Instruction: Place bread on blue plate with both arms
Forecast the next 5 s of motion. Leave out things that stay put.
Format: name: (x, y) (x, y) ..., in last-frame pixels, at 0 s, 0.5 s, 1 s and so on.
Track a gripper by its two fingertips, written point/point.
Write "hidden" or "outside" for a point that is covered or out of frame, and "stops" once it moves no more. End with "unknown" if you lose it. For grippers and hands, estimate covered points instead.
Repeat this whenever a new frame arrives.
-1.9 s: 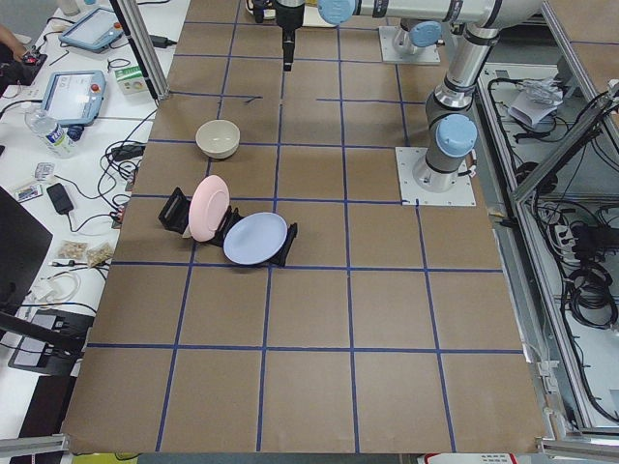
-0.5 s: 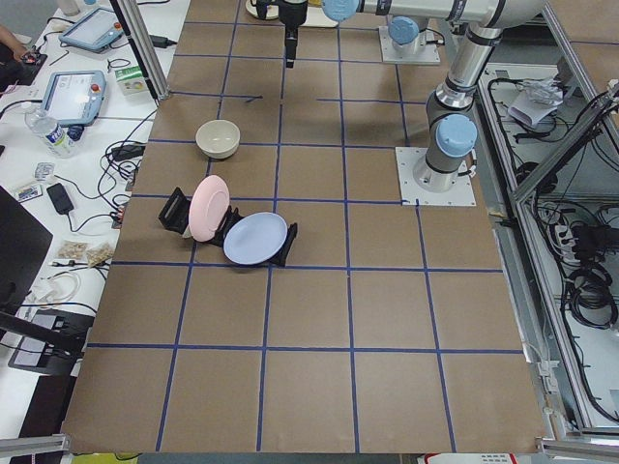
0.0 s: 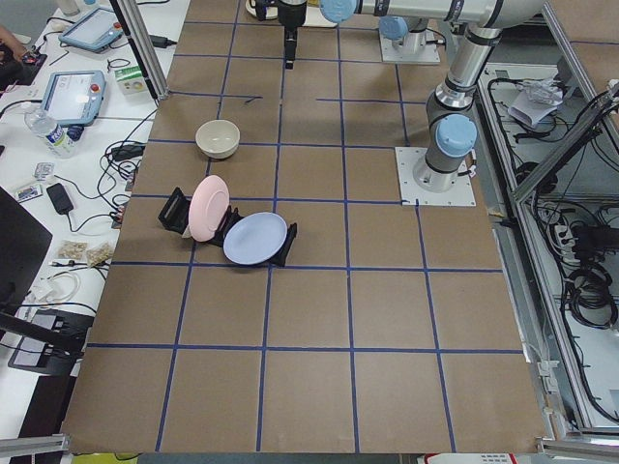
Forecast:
robot's left gripper: (289, 69)/(289, 50) (290, 69)/(290, 50) (290, 69)/(290, 50) (290, 69)/(290, 50) (290, 69)/(290, 50) (290, 69)/(290, 50) (289, 70)/(290, 51) (284, 86)/(282, 66) (281, 158)/(267, 136) (282, 221)/(266, 198) (283, 250)/(267, 227)
robot's right gripper: outside outside (313, 1)/outside (314, 2)/outside outside outside outside (305, 1)/outside stops

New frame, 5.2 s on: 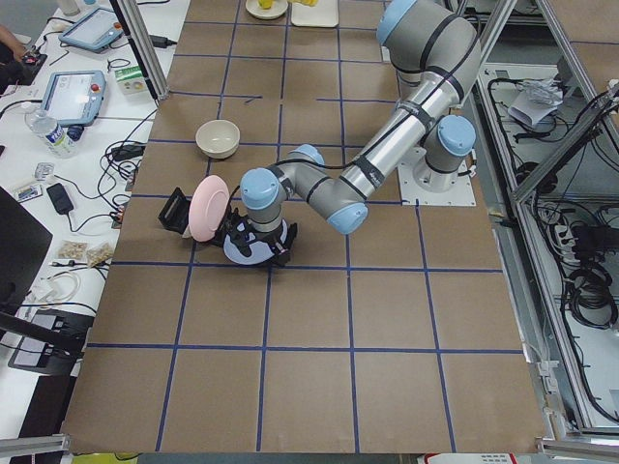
blue plate: (255, 239) (257, 239) (258, 240) (267, 219) (282, 181) (297, 144) (290, 125) (284, 106) (279, 93) stops
yellow ridged bread: (305, 1) (304, 1) (304, 0) hidden hidden hidden hidden hidden hidden hidden (278, 13)
robot's left gripper: (281, 258)/(266, 236) (276, 263)/(265, 248) (272, 258)/(271, 257) (281, 250)/(281, 250) (299, 209)/(299, 209) (305, 161)/(305, 161) (305, 137)/(305, 137) (300, 122)/(300, 122) (299, 102)/(299, 102) (294, 100)/(294, 100) (292, 96)/(287, 90)
robot's right gripper: outside outside outside outside outside outside outside outside outside (282, 0)/outside (278, 17)/(278, 15)

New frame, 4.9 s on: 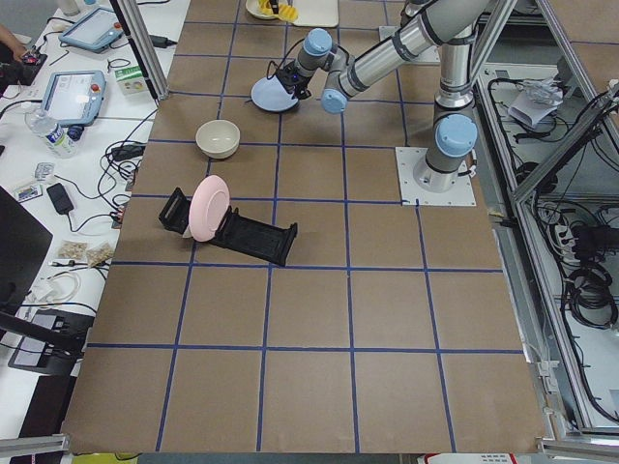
yellow ridged bread: (279, 10) (278, 36) (277, 62) (278, 74) (278, 84) stops
robot's left gripper: (293, 98)/(289, 93) (287, 81)/(276, 62) (290, 58)/(288, 38) (292, 56)/(294, 37) (293, 57)/(295, 38) (292, 56)/(294, 37) (291, 56)/(293, 37) stops
robot's right gripper: (278, 14)/(278, 13) (276, 43)/(276, 42) (277, 70)/(277, 69) (281, 89)/(282, 88) (275, 91)/(277, 83) (272, 86)/(275, 75) (264, 54)/(266, 42) (271, 0)/outside outside stops

